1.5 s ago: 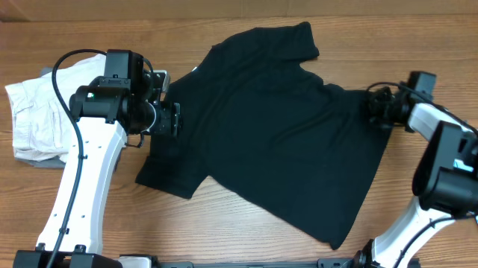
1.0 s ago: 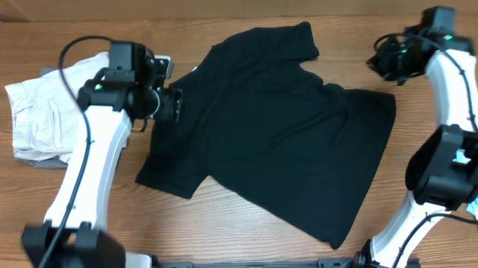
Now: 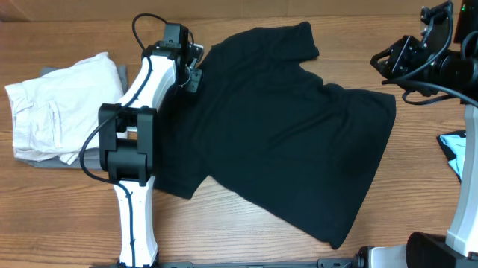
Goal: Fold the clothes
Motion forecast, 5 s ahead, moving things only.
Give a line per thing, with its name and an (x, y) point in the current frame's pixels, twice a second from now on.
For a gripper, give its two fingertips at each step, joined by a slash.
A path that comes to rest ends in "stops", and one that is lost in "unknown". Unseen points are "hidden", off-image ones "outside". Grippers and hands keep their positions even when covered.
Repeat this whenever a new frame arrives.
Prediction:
black t-shirt: (273, 131) (256, 129) (239, 126) (229, 125) (229, 125) (230, 125) (244, 123) stops
robot's left gripper: (182, 82)/(194, 86) (138, 101)/(138, 101) (139, 93)/(142, 93) (173, 88)/(180, 88) (176, 90)/(183, 90) (176, 91)/(183, 91) (175, 89)/(182, 89) (174, 91)/(181, 91) (162, 73)/(176, 74) (158, 72)/(173, 73) (159, 79)/(172, 79)
robot's right gripper: (372, 63)/(378, 67) (376, 70)/(385, 75) (350, 87)/(362, 94) (338, 80)/(353, 88) (335, 77)/(348, 84) (337, 86)/(337, 86) (372, 62)/(375, 64) (377, 79)/(388, 89) (358, 118)/(370, 129) (359, 135)/(359, 135) (376, 128)/(391, 141)

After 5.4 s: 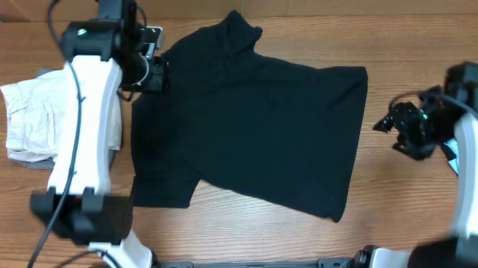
black t-shirt: (245, 124) (245, 124) (245, 124) (245, 121) (246, 115) (249, 114) (253, 113) (254, 114) (250, 120) (244, 129) (244, 129)
robot's left gripper: (148, 85)/(166, 86) (142, 96)/(162, 96) (142, 93)/(162, 93) (142, 94)/(162, 94) (142, 94)/(162, 94) (141, 101)/(163, 101) (157, 142)/(176, 139) (176, 194)/(188, 190) (174, 210)/(174, 210) (145, 206)/(151, 200) (144, 205)/(151, 198)
robot's right gripper: (374, 130)/(393, 147) (335, 183)/(352, 200) (323, 207)/(336, 224) (337, 215)/(337, 215) (362, 140)/(363, 140) (343, 138)/(343, 139) (380, 150)/(380, 151) (380, 151)/(381, 152) (383, 150)/(386, 153) (377, 142)/(395, 156) (343, 177)/(363, 191)

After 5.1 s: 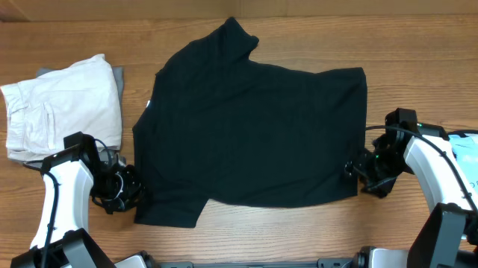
black t-shirt: (244, 129) (244, 129) (242, 125) (243, 122) (243, 119) (243, 119) (243, 119) (243, 119) (245, 119) (251, 121) (258, 123)
robot's left gripper: (145, 201)/(151, 195) (169, 148)/(169, 148) (195, 131)/(196, 131) (190, 127)/(198, 127) (185, 123)/(196, 124) (187, 128)/(196, 129) stops
robot's right gripper: (341, 175)/(361, 190) (351, 132)/(351, 132) (328, 115)/(328, 115) (325, 97)/(327, 99) (364, 122)/(374, 133) (356, 129)/(373, 148) (361, 136)/(376, 153) (355, 151)/(361, 159) (361, 144)/(369, 156) (352, 147)/(352, 148) (380, 159)/(381, 160)

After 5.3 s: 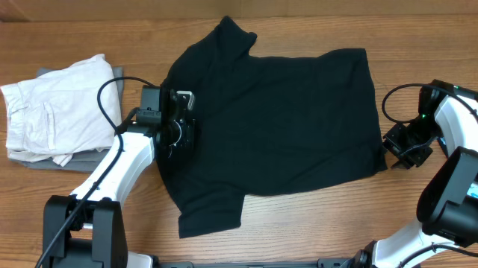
black t-shirt: (261, 124) (262, 124) (264, 125) (257, 125) (238, 123) (233, 123) (233, 123) (234, 122) (235, 121) (241, 121) (247, 122)
robot's left gripper: (188, 130)/(199, 131) (189, 122)/(199, 123) (192, 113)/(202, 114) (192, 112)/(193, 112) (162, 102)/(164, 102) (148, 86)/(169, 83) (136, 96)/(171, 92) (140, 131)/(173, 126) (140, 153)/(174, 147) (151, 181)/(181, 173) (156, 188)/(171, 183)
robot's right gripper: (381, 158)/(392, 167) (385, 166)/(385, 166) (395, 188)/(395, 188) (385, 173)/(405, 190) (371, 159)/(389, 175) (341, 143)/(342, 143) (363, 127)/(363, 127) (347, 121)/(347, 122) (336, 114)/(336, 114) (353, 117)/(354, 119) (366, 106)/(369, 109)

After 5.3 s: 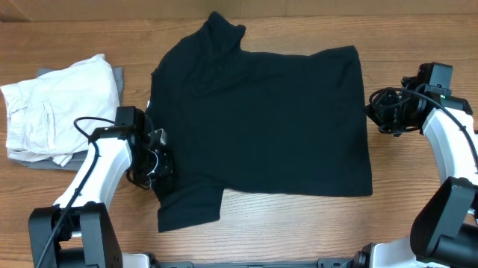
black t-shirt: (251, 122) (251, 122) (251, 122) (251, 122) (251, 121) (255, 117) (260, 112) stops
robot's left gripper: (170, 178)/(176, 176) (185, 194)/(200, 191) (178, 215)/(201, 211) (178, 226)/(192, 222) (182, 223)/(182, 223) (174, 150)/(174, 150) (175, 138)/(175, 138) (174, 139)/(175, 139) (175, 136)/(176, 136) (173, 137)/(175, 137) (169, 145)/(169, 145)
robot's right gripper: (365, 110)/(368, 113) (364, 112)/(369, 117) (363, 114)/(369, 120) (363, 114)/(369, 120) (363, 118)/(369, 124) (365, 129)/(372, 137) (361, 162)/(369, 170) (366, 180)/(373, 187) (356, 190)/(363, 201) (356, 192)/(356, 194) (377, 181)/(377, 182)

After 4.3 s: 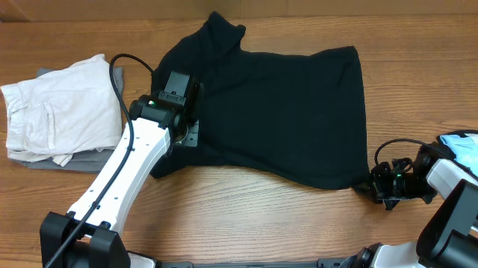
robot's left gripper: (175, 135)/(176, 135) (170, 142)/(170, 142) (169, 145)/(169, 145) (169, 142)/(170, 142) (170, 140)/(170, 140) (170, 139)/(171, 139) (171, 138)/(171, 138) (171, 137)/(171, 137) (171, 138)/(171, 138) (169, 142)/(169, 142) (167, 151)/(167, 151)
robot's right gripper: (354, 186)/(356, 190) (369, 189)/(369, 190) (379, 176)/(379, 177) (377, 166)/(379, 169) (360, 184)/(369, 197) (362, 183)/(362, 183) (370, 151)/(374, 158) (368, 163)/(376, 176) (364, 172)/(366, 176) (369, 173)/(369, 173) (394, 162)/(395, 162)

